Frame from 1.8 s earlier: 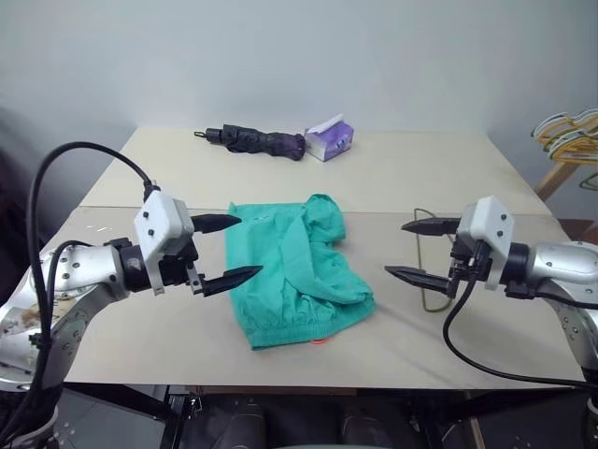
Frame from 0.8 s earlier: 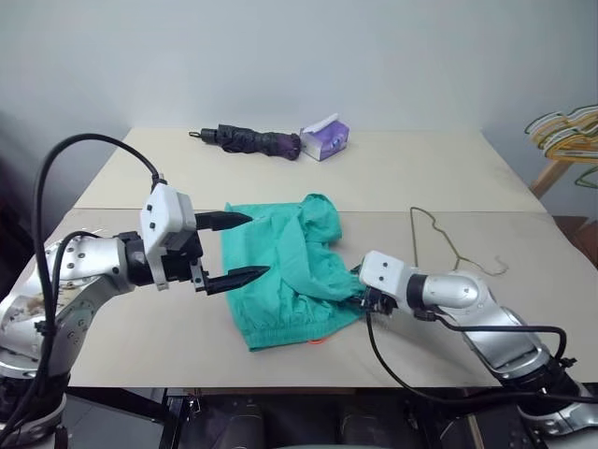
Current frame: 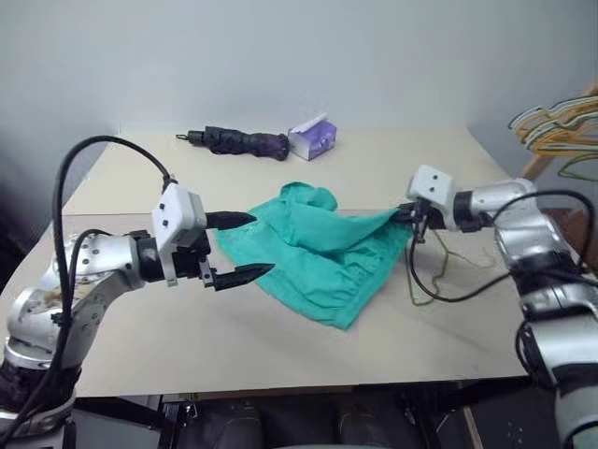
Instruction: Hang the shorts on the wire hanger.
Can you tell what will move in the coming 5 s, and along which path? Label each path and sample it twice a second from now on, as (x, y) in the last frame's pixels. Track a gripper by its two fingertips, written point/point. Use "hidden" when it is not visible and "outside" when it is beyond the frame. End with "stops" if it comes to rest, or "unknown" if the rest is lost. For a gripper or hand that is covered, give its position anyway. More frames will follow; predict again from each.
teal shorts: (316, 249) (311, 246) (307, 244) (306, 242) (308, 239) (308, 238) (307, 238) (297, 248) (279, 229) (272, 130) (273, 61)
olive green wire hanger: (432, 255) (419, 249) (413, 248) (410, 247) (412, 248) (412, 247) (400, 246) (389, 243) (395, 244) (419, 249) (436, 254)
left gripper: (257, 218)/(276, 265) (262, 218)/(278, 264) (260, 221)/(276, 266) (258, 229)/(273, 273) (247, 246)/(256, 289) (235, 248)/(235, 288) (242, 242)/(243, 262) (222, 259)/(222, 264) (187, 235)/(187, 240) (169, 104)/(171, 106) (183, 0)/(187, 0)
right gripper: (390, 214)/(389, 220) (411, 205)/(397, 235) (374, 251)/(364, 276) (355, 279)/(349, 295) (364, 273)/(362, 279) (376, 259)/(375, 264) (380, 254)/(380, 260) (375, 268)/(374, 276) (379, 238)/(376, 245) (386, 106)/(383, 111) (404, 9)/(400, 14)

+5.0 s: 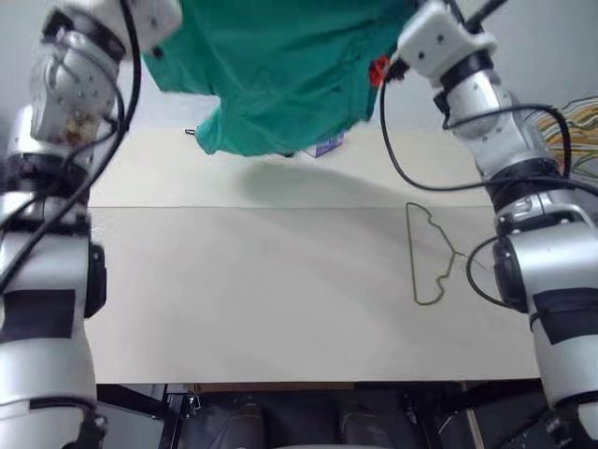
teal shorts: (273, 61) (269, 170) (268, 263) (275, 284) (275, 303) (270, 311) (266, 313) (264, 314) (260, 315) (252, 317) (243, 321)
olive green wire hanger: (436, 254) (422, 250) (410, 246) (408, 244) (407, 243) (403, 239) (397, 237) (394, 236) (409, 204) (400, 188) (369, 195)
left gripper: (183, 0)/(187, 0) (193, 183)/(194, 186) (201, 334)/(203, 343) (209, 350)/(205, 376) (218, 293)/(206, 340) (242, 230)/(238, 285) (265, 210)/(268, 263) (272, 208)/(274, 262) (278, 188)/(284, 238) (283, 187)/(290, 231) (289, 206)/(293, 245)
right gripper: (404, 9)/(400, 14) (379, 156)/(379, 163) (363, 280)/(367, 287) (378, 297)/(381, 311) (407, 281)/(402, 313) (419, 260)/(407, 292) (408, 252)/(397, 273) (402, 261)/(397, 271) (424, 248)/(422, 253) (430, 223)/(428, 229) (415, 202)/(415, 207)

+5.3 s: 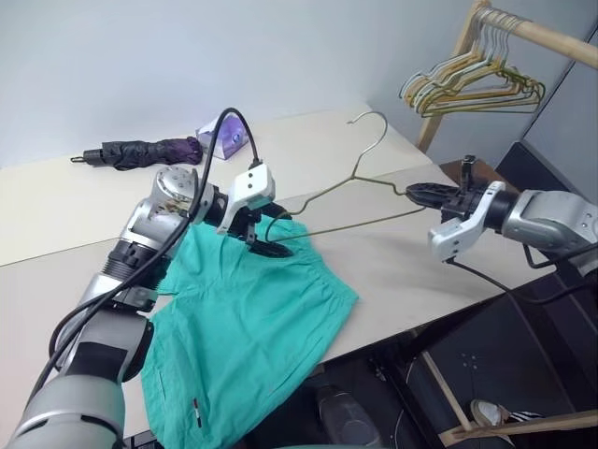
teal shorts: (238, 323) (238, 323) (234, 324) (235, 323) (240, 320) (247, 318) (260, 314) (285, 302) (292, 300) (290, 300) (285, 301)
olive green wire hanger: (350, 199) (342, 196) (336, 198) (327, 211) (333, 217) (334, 215) (327, 219) (356, 231) (415, 237) (450, 257) (434, 259)
left gripper: (292, 218)/(294, 254) (296, 228)/(297, 248) (290, 236)/(289, 239) (275, 238)/(275, 241) (277, 233)/(277, 237) (279, 232)/(279, 237) (263, 229)/(265, 243) (236, 205)/(246, 249) (232, 196)/(244, 243) (236, 197)/(247, 244) (237, 200)/(246, 248)
right gripper: (406, 189)/(406, 195) (398, 185)/(398, 191) (395, 186)/(394, 198) (393, 190)/(387, 227) (400, 211)/(393, 248) (378, 229)/(374, 245) (371, 248)/(369, 252) (392, 273)/(390, 278) (430, 294)/(428, 297) (459, 321)/(458, 325) (447, 323)/(446, 327)

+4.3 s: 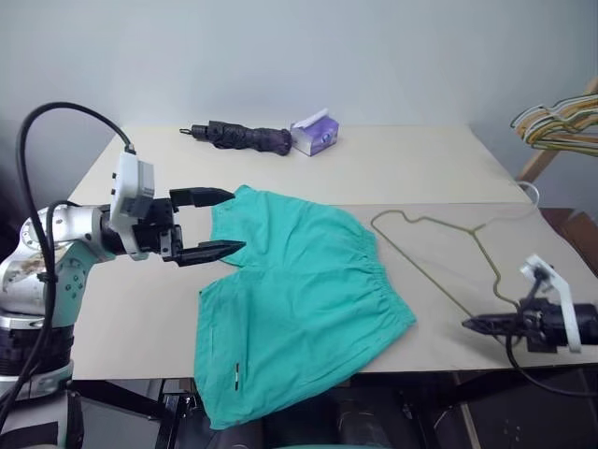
teal shorts: (292, 299) (287, 301) (282, 302) (281, 303) (285, 299) (286, 296) (265, 298) (252, 311) (248, 313) stops
olive green wire hanger: (455, 256) (439, 258) (423, 260) (403, 259) (383, 251) (384, 228) (333, 212) (314, 224) (307, 220) (301, 216) (298, 210)
left gripper: (235, 195)/(247, 243) (237, 199)/(246, 247) (238, 202)/(246, 250) (240, 204)/(246, 253) (238, 205)/(246, 253) (240, 199)/(248, 248) (258, 163)/(261, 213) (275, 210)/(269, 251) (264, 224)/(260, 249) (252, 238)/(252, 248) (249, 240)/(249, 246)
right gripper: (463, 321)/(462, 325) (451, 323)/(450, 326) (440, 324)/(438, 328) (423, 318)/(422, 322) (410, 306)/(409, 310) (420, 277)/(419, 281) (384, 252)/(383, 257) (375, 262)/(372, 268) (407, 238)/(395, 255) (439, 214)/(417, 242) (418, 241)/(401, 263)

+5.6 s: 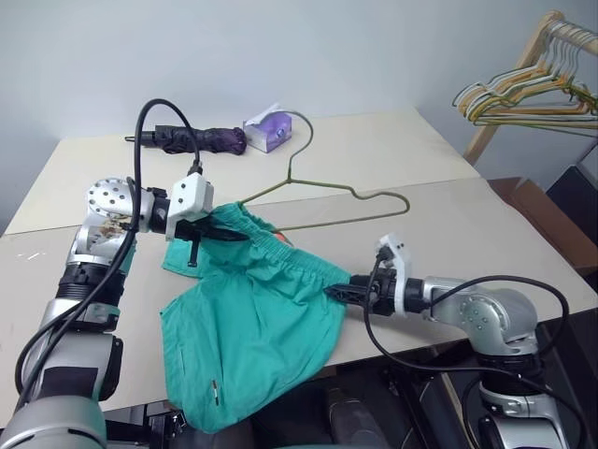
teal shorts: (245, 312) (248, 311) (276, 302) (273, 306) (278, 307) (280, 306) (287, 296) (320, 268) (324, 269) (322, 272) (348, 275)
olive green wire hanger: (296, 196) (294, 194) (282, 217) (270, 233) (271, 243) (278, 253) (279, 240) (312, 204) (315, 205) (312, 203) (378, 204)
left gripper: (249, 234)/(249, 239) (249, 232)/(250, 237) (235, 245)/(235, 250) (222, 253)/(222, 258) (221, 259)/(221, 264) (223, 265)/(223, 269) (228, 265)/(228, 269) (262, 231)/(262, 236) (267, 233)/(267, 238) (264, 232)/(264, 238) (274, 162)/(288, 197)
right gripper: (324, 288)/(325, 292) (334, 274)/(335, 279) (361, 251)/(362, 255) (356, 262)/(357, 266) (363, 267)/(363, 270) (371, 269)/(373, 273) (393, 214)/(384, 239) (392, 186)/(384, 225) (384, 208)/(377, 225) (377, 228)/(375, 236) (412, 252)/(410, 258)

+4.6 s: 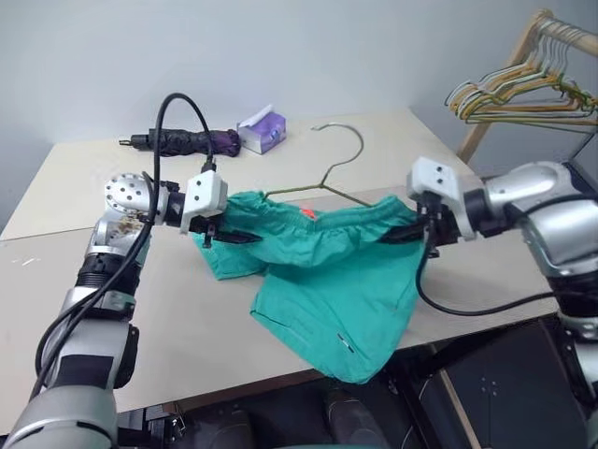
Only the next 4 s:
teal shorts: (322, 271) (355, 276) (402, 274) (499, 246) (536, 253) (544, 262) (544, 269) (546, 278) (563, 311)
olive green wire hanger: (319, 198) (393, 205) (481, 209) (591, 201) hidden hidden hidden hidden hidden
left gripper: (260, 208)/(263, 239) (277, 150)/(295, 186) (298, 100)/(326, 139) (323, 82)/(355, 118) (328, 82)/(359, 120) (322, 86)/(353, 128) (317, 88)/(350, 130) (299, 109)/(331, 151) (246, 196)/(275, 234)
right gripper: (380, 234)/(377, 240) (420, 256)/(418, 262) (469, 265)/(468, 271) (535, 230)/(534, 236) outside outside outside outside (399, 184)/(377, 219)

